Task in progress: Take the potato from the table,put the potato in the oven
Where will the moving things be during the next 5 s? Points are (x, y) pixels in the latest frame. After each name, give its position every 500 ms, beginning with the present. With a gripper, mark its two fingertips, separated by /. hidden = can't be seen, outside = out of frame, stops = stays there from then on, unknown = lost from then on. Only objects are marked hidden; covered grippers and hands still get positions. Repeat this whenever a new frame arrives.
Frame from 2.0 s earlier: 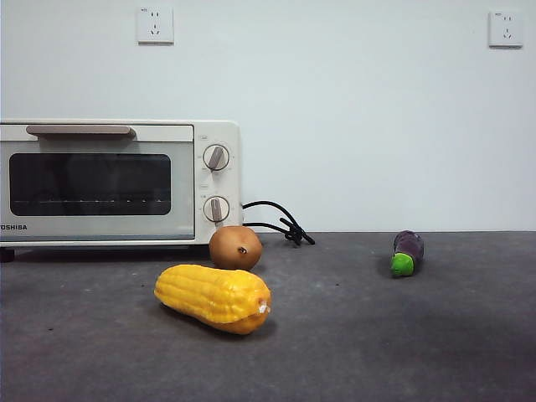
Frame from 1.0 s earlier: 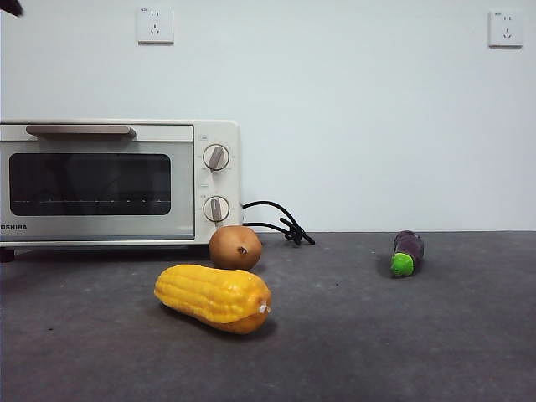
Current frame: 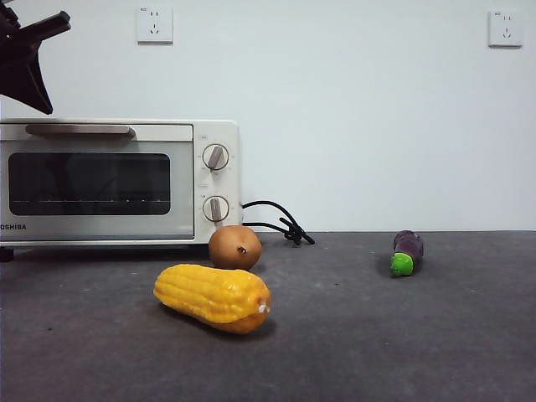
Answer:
oven door with glass window: (95, 182) (95, 182) (95, 182) (95, 182) (95, 183) (94, 186) (90, 206) (89, 217) (87, 247) stops
left gripper: (49, 114)/(52, 111) (57, 115)/(59, 113) (62, 124)/(65, 121) (65, 126)/(68, 124) (61, 131)/(65, 129) (46, 143)/(50, 141) (12, 187)/(18, 185) outside outside outside outside

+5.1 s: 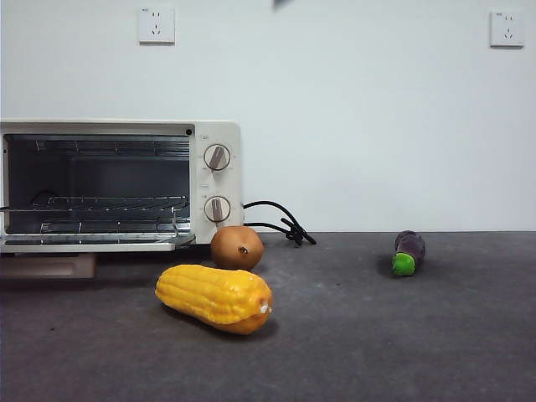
brown potato: (235, 248) (235, 248) (235, 248) (235, 248) (235, 248) (235, 248) (235, 248) (237, 248) (245, 247) (220, 209) (153, 147)
right gripper: (194, 0)/(275, 8) (180, 81)/(263, 121) (187, 136)/(263, 156) (184, 180)/(254, 186) (188, 207)/(255, 208) (198, 236)/(264, 233) (201, 247)/(268, 245) (208, 250)/(264, 245) (221, 249)/(268, 242) (194, 208)/(248, 207) (125, 141)/(183, 151)

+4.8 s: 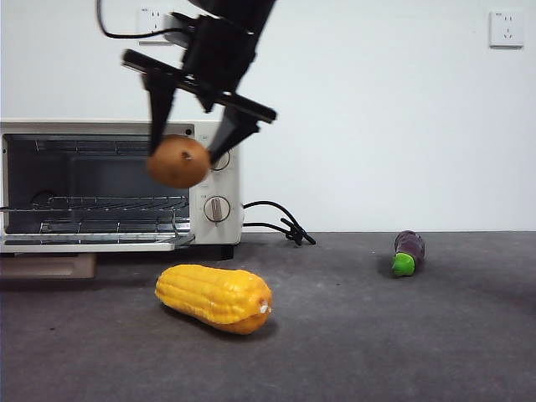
brown potato: (178, 162) (122, 128) (118, 144) (142, 169) (148, 180) (142, 186) stops
right gripper: (151, 156)/(209, 165) (94, 124)/(151, 134) (92, 140)/(143, 150) (118, 167)/(165, 174) (116, 174)/(171, 183) (104, 178)/(180, 187) (102, 116)/(189, 121) outside outside outside outside

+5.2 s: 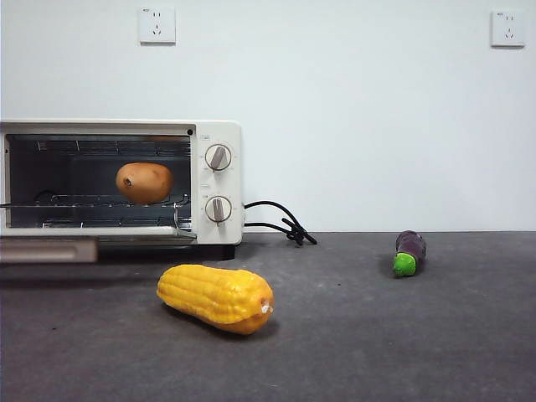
brown potato: (144, 183) (148, 177) (154, 175) (157, 178) stops
oven door with glass window: (88, 238) (91, 210) (94, 185) stops
left gripper: outside outside (6, 196)/(9, 192) (21, 157)/(24, 154) (30, 149)/(33, 147) outside outside outside outside outside outside

